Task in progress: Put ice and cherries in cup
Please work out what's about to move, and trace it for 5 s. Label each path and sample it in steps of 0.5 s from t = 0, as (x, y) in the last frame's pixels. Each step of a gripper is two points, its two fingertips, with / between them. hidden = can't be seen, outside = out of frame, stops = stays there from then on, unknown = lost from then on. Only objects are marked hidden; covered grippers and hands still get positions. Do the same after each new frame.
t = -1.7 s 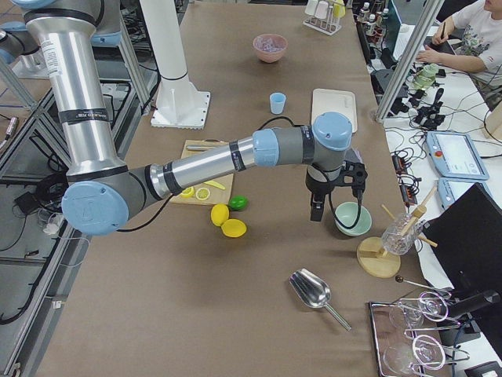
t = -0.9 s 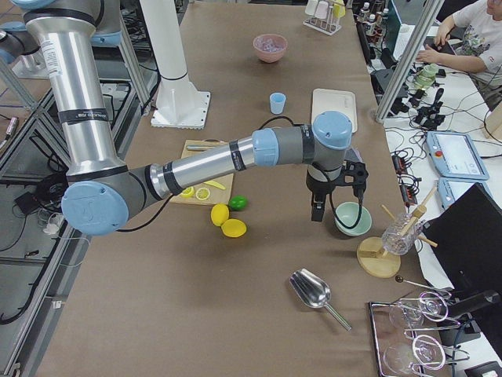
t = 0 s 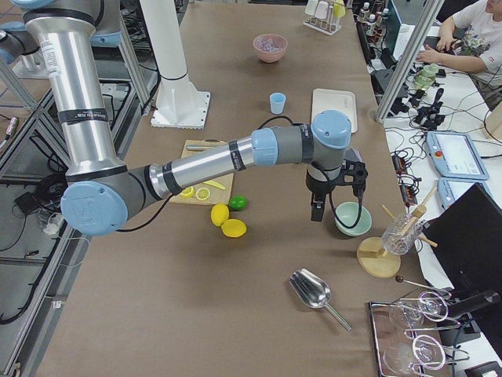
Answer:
robot's left gripper: outside (322, 1)/(316, 9) (308, 27)/(299, 32) (290, 42)/(279, 46) (282, 46)/(271, 49) (279, 44)/(267, 47) (275, 43)/(264, 46) (273, 43)/(261, 46) (271, 45)/(260, 48) stops
robot's right gripper: (317, 193)/(315, 219) (316, 195)/(314, 221) (315, 199)/(313, 225) (312, 201)/(309, 228) (308, 202)/(306, 228) (309, 201)/(306, 227) (310, 201)/(308, 227) stops

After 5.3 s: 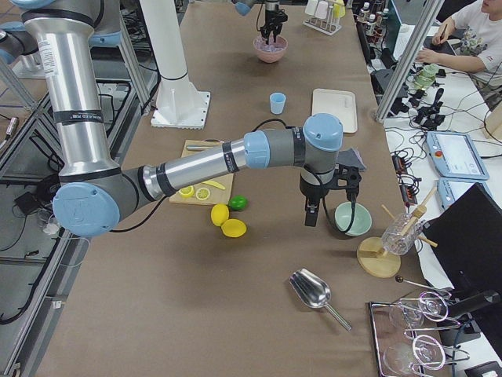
clear ice cube: (271, 42) (286, 38) (304, 34) (298, 51) (292, 68) (294, 82) (291, 86) (287, 89) (283, 91) hidden hidden
robot's left gripper: (273, 46)/(266, 47) (288, 40)/(282, 43) (304, 38)/(299, 41) (302, 51)/(296, 53) (293, 72)/(287, 74) (296, 86)/(289, 89) (290, 97)/(282, 99) (287, 96)/(279, 98) (286, 95)/(278, 97) (287, 91)/(276, 94) (302, 66)/(291, 69)
robot's right gripper: (312, 198)/(310, 224) (311, 201)/(309, 227) (310, 204)/(307, 230) (307, 207)/(304, 233) (304, 210)/(300, 236) (299, 215)/(294, 241) (295, 218)/(290, 244) stops

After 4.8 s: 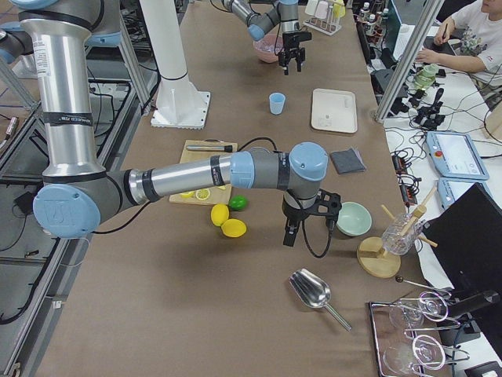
robot's left gripper: (297, 76)/(285, 79) (305, 52)/(294, 56) (299, 43)/(288, 46) (293, 39)/(282, 41) (288, 41)/(277, 43) (282, 46)/(271, 47) (280, 47)/(269, 49) (278, 49)/(268, 50) (276, 49)/(267, 49) (275, 50)/(266, 51) (272, 52)/(265, 52)
robot's right gripper: (294, 216)/(289, 242) (301, 209)/(297, 236) (307, 205)/(305, 231) (308, 205)/(306, 231) (308, 206)/(306, 232) stops

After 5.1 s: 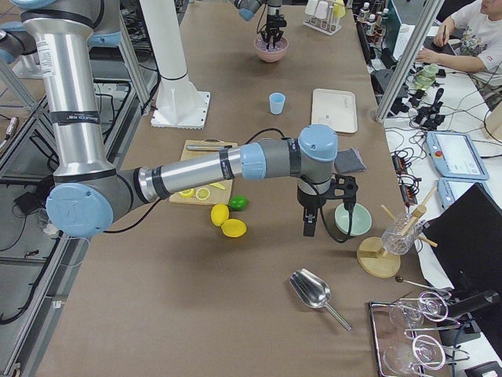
clear ice cube: (271, 47) (276, 42) (287, 40) (293, 52) (288, 74) (277, 89) hidden hidden hidden hidden hidden
robot's left gripper: (271, 52)/(266, 52) (274, 47)/(269, 47) (287, 45)/(282, 45) (298, 53)/(293, 53) (289, 79)/(283, 80) (277, 96)/(271, 97) (282, 95)/(276, 97) (285, 94)/(279, 96) (293, 83)/(277, 88) (309, 58)/(295, 62) (318, 33)/(308, 37)
robot's right gripper: (310, 208)/(309, 235) (310, 209)/(308, 235) (310, 209)/(309, 235) (309, 209)/(307, 235) (306, 214)/(303, 240) (304, 217)/(300, 244) (303, 219)/(299, 245) (303, 218)/(300, 244) (305, 215)/(302, 242) (311, 205)/(311, 230) (321, 176)/(324, 197)

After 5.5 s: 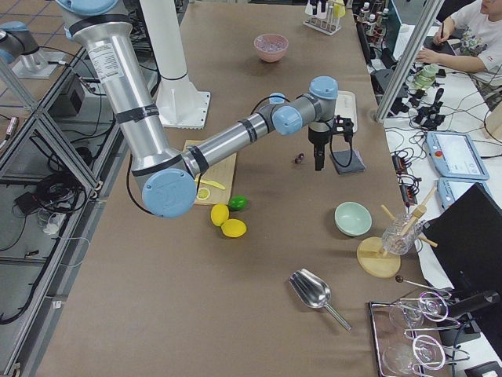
dark red cherries: (299, 159) (299, 159) (299, 159) (299, 159) (299, 159) (299, 159) (299, 159) (298, 160) (298, 161) (299, 153) (302, 136)
robot's right gripper: (317, 152)/(318, 170) (307, 145)/(307, 161) (305, 145)/(302, 160) (302, 151)/(297, 165) (305, 154)/(298, 167) (307, 148)/(299, 161) (302, 149)/(295, 162) (303, 153)/(296, 166) (303, 156)/(297, 167) (300, 157)/(297, 163) (307, 151)/(305, 155)

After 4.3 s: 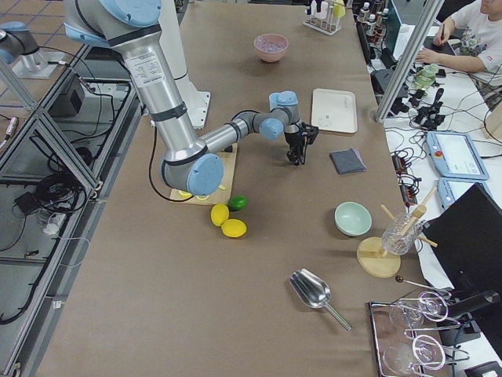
dark red cherries: (298, 161) (301, 144) (303, 126) (306, 109) (292, 98) (285, 97) (281, 98) (279, 98) hidden hidden hidden
robot's left gripper: (316, 16)/(307, 19) (317, 16)/(308, 19) (318, 16)/(309, 19) (318, 14)/(308, 17) (320, 13)/(310, 16) (322, 12)/(312, 16) (323, 10)/(313, 14) (323, 10)/(314, 14) (327, 8)/(319, 14) outside/(320, 3) outside
robot's right gripper: (301, 158)/(297, 165) (302, 156)/(300, 160) (313, 136)/(310, 141) (309, 104)/(307, 108) (291, 91)/(290, 96) (282, 93)/(281, 97) (282, 93)/(280, 99) (281, 83)/(278, 99) (307, 86)/(303, 103) (330, 118)/(328, 136) (324, 166)/(326, 188)

